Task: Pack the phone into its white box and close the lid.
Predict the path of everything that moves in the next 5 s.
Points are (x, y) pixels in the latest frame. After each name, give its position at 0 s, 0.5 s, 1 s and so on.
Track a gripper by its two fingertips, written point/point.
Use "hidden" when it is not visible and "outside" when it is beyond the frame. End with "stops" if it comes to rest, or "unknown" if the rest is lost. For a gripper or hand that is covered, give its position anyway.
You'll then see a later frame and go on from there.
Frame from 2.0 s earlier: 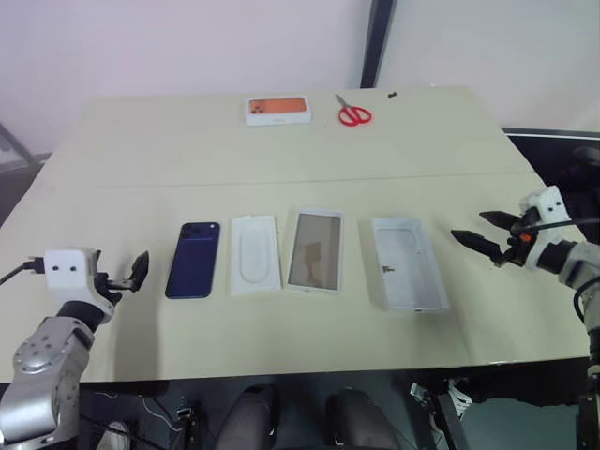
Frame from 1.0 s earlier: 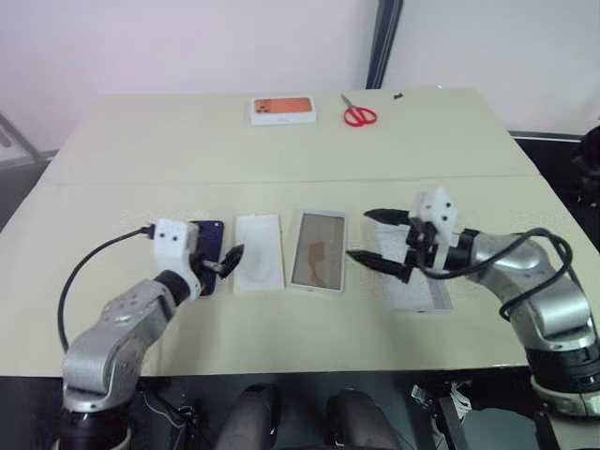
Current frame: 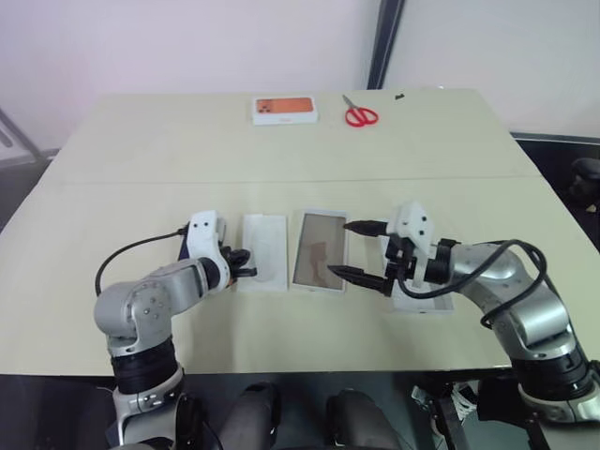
white insert tray: (263, 252) (261, 246) (263, 239) (265, 233) (278, 247) (277, 254) (272, 256) (265, 257) (269, 257) stops
white box base with brown interior: (317, 250) (306, 253) (294, 256) (282, 258) (282, 258) (282, 258) (278, 258) (272, 259) stops
left gripper: (249, 253)/(244, 258) (247, 246)/(243, 250) (248, 239)/(245, 244) (251, 234)/(248, 239) (262, 247)/(259, 251) (263, 252)/(261, 257) (251, 224)/(247, 231) (206, 253)/(174, 244) (209, 272)/(179, 257) (213, 277)/(185, 261) (195, 268)/(163, 250)
right gripper: (327, 267)/(343, 226) (316, 282)/(325, 247) (299, 294)/(303, 267) (286, 309)/(290, 273) (321, 299)/(322, 264) (322, 294)/(324, 261) (309, 260)/(311, 250) (264, 237)/(265, 233) (257, 243)/(259, 239) (260, 246)/(261, 243) (259, 247)/(260, 244)

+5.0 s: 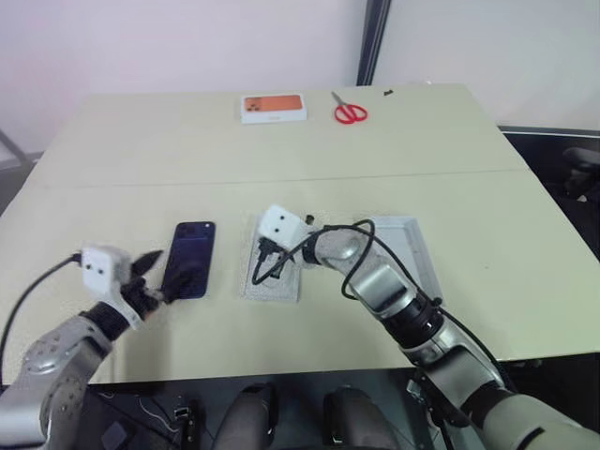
dark blue phone: (194, 260) (194, 260) (207, 260) (224, 260) (226, 258) (229, 256) (237, 249) (245, 231) (266, 245) (288, 259) (296, 264)
white insert tray: (274, 258) (274, 258) (283, 263) (291, 265) (294, 266) stops
white box base with brown interior: (274, 260) (274, 260) (283, 264) (291, 266) stops
left gripper: (195, 268)/(163, 250) (167, 255)/(164, 261) (208, 253)/(205, 261) (231, 257)/(226, 265) (233, 259)/(228, 266) (230, 254)/(227, 262) (230, 250)/(227, 256) (240, 232)/(237, 237) (262, 234)/(259, 241) (285, 237)/(280, 245) (287, 246)/(283, 253)
right gripper: (259, 247)/(260, 244) (225, 243)/(226, 239) (234, 259)/(235, 255) (245, 267)/(245, 262) (247, 267)/(247, 262) (247, 260)/(247, 255) (257, 247)/(258, 242) (311, 243)/(313, 239) (323, 245)/(325, 241) (335, 247)/(337, 243) (340, 248)/(342, 245)

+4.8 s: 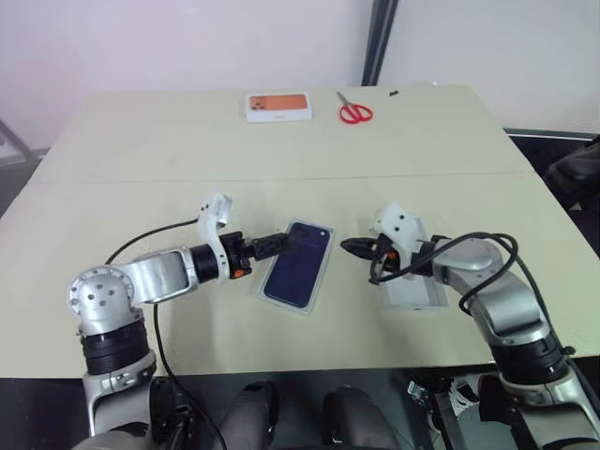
dark blue phone: (296, 264) (296, 264) (317, 267) (343, 274) (356, 280) stops
white insert tray: (296, 266) (296, 266) (317, 269) (343, 275) (356, 281) stops
white box base with brown interior: (295, 267) (295, 267) (317, 269) (343, 275) (356, 282) stops
white box lid with blue phone picture: (410, 263) (410, 263) (414, 265) (421, 265) (426, 264) (426, 263) (422, 259) (410, 232) (315, 239) (326, 264) (334, 272)
left gripper: (294, 237)/(290, 246) (275, 259)/(272, 265) (289, 269)/(287, 273) (315, 273)/(314, 277) (327, 281)/(325, 285) (318, 277)/(318, 283) (309, 283)/(311, 290) (296, 279)/(298, 287) (279, 243)/(282, 249) (309, 250)/(312, 257) (323, 243)/(325, 249)
right gripper: (340, 246)/(342, 242) (340, 252)/(341, 249) (348, 261)/(349, 257) (368, 270)/(369, 266) (380, 273)/(381, 270) (389, 279)/(399, 264) (396, 276)/(407, 263) (393, 241)/(398, 240) (306, 238)/(312, 245) (332, 249)/(338, 255) (378, 252)/(382, 250)

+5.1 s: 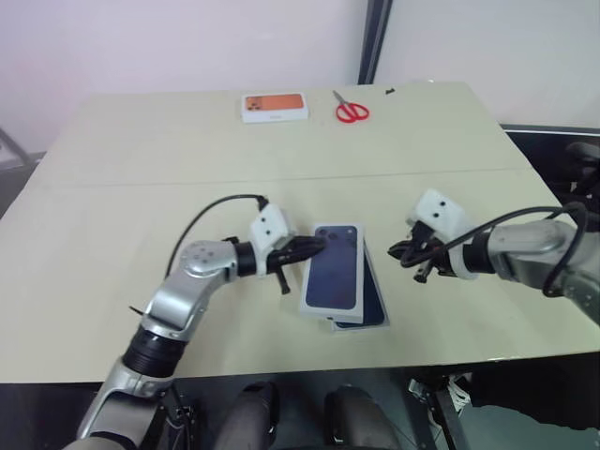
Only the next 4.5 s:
white box lid with blue phone picture: (334, 272) (336, 272) (357, 277) (363, 280) (363, 280) (361, 279) (359, 279) (359, 281) (356, 282) (354, 283)
left gripper: (324, 240)/(326, 246) (305, 268)/(306, 274) (322, 277)/(324, 284) (329, 284)/(332, 290) (329, 284)/(332, 289) (326, 283)/(329, 288) (322, 281)/(325, 287) (319, 268)/(320, 274) (333, 236)/(335, 241) (315, 228)/(317, 234)
right gripper: (387, 252)/(390, 248) (368, 263)/(370, 260) (382, 267)/(384, 264) (389, 272)/(390, 268) (390, 273)/(391, 269) (388, 275)/(389, 271) (389, 275)/(391, 271) (397, 276)/(398, 272) (377, 301)/(379, 297) (371, 270)/(373, 267)

